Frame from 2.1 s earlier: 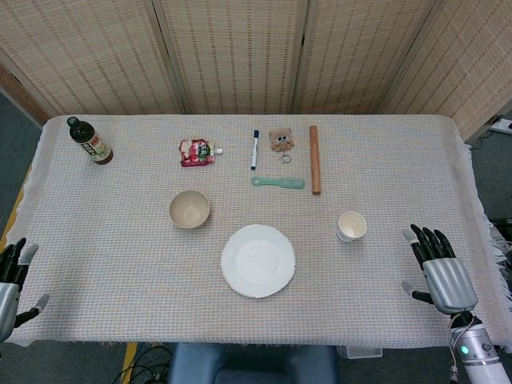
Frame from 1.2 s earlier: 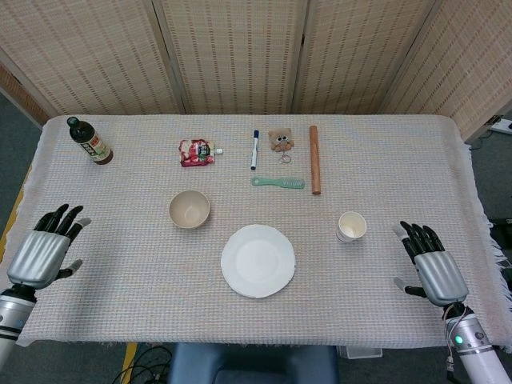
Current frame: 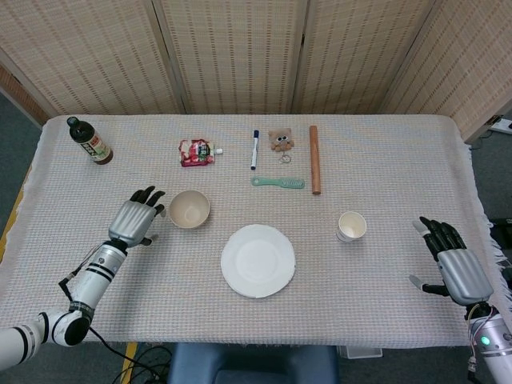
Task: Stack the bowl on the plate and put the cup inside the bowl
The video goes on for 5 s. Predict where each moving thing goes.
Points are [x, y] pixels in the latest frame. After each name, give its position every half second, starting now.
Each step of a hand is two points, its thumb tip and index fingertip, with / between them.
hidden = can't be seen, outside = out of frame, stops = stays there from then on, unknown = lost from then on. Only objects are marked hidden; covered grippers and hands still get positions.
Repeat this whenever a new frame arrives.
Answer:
beige bowl: [190, 209] [190, 209] [190, 209] [190, 209] [190, 208] [187, 206] [179, 204] [181, 213] [200, 236] [236, 252] [252, 254]
left robot hand: [156, 236]/[164, 214] [170, 234]/[177, 214] [176, 230]/[183, 215] [179, 228]/[184, 216] [178, 227]/[183, 216] [177, 226]/[182, 215] [173, 226]/[179, 214] [174, 237]/[180, 223] [191, 260]/[197, 245] [228, 274]/[235, 260] [245, 276]/[252, 261]
right robot hand: [410, 277]/[414, 222] [415, 275]/[420, 220] [417, 274]/[423, 219] [417, 272]/[423, 217] [416, 272]/[422, 217] [415, 272]/[421, 217] [414, 273]/[418, 218] [409, 278]/[411, 223] [406, 284]/[407, 228] [413, 283]/[414, 227] [414, 284]/[414, 227]

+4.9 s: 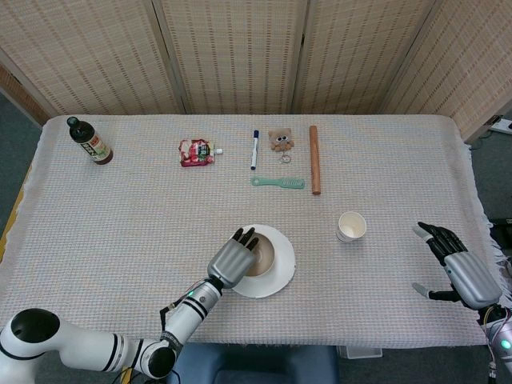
left robot hand: [244, 276]/[251, 262] [248, 276]/[256, 261] [243, 277]/[250, 262] [242, 279]/[250, 264] [242, 281]/[252, 266] [244, 282]/[254, 266] [249, 285]/[259, 266] [251, 284]/[262, 264] [255, 286]/[267, 266] [216, 276]/[232, 243] [146, 266]/[155, 220]
right robot hand: [414, 284]/[414, 228] [416, 282]/[416, 225] [419, 280]/[422, 223] [422, 278]/[426, 222] [427, 275]/[434, 218] [428, 275]/[435, 218] [429, 275]/[437, 218] [429, 276]/[436, 218] [430, 276]/[438, 218] [428, 276]/[435, 219] [424, 276]/[429, 220]

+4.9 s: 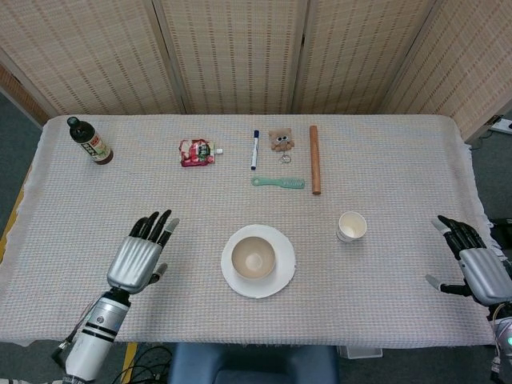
white paper cup: [351, 226] [351, 226] [351, 226] [351, 226] [351, 226] [351, 226] [349, 228] [318, 229] [269, 242] [254, 254] [255, 254]
left robot hand: [166, 266]/[178, 220] [70, 269]/[62, 220] [36, 280]/[26, 232] [29, 279]/[18, 231] [28, 280]/[16, 231] [30, 279]/[17, 230] [28, 280]/[15, 232] [28, 281]/[14, 233] [21, 286]/[6, 238] [10, 294]/[0, 245] [11, 292]/[0, 244]
right robot hand: [426, 276]/[432, 220] [414, 274]/[418, 218] [389, 256]/[379, 204] [370, 240]/[352, 192] [365, 245]/[346, 201] [359, 243]/[344, 210] [355, 242]/[342, 213] [326, 244]/[308, 214] [278, 257]/[256, 228] [265, 267]/[240, 242] [265, 268]/[242, 242]

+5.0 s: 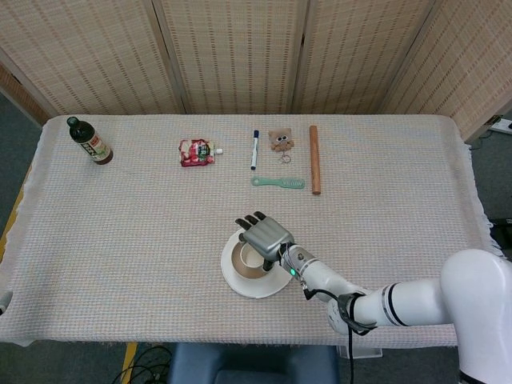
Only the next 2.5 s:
left robot hand: [11, 292]/[0, 244] outside outside outside [38, 284]/[29, 234] [56, 283]/[54, 233]
right robot hand: [265, 268]/[242, 242] [263, 269]/[239, 242] [265, 269]/[237, 236] [286, 258]/[256, 214] [374, 251]/[364, 199] [433, 264]/[441, 209]

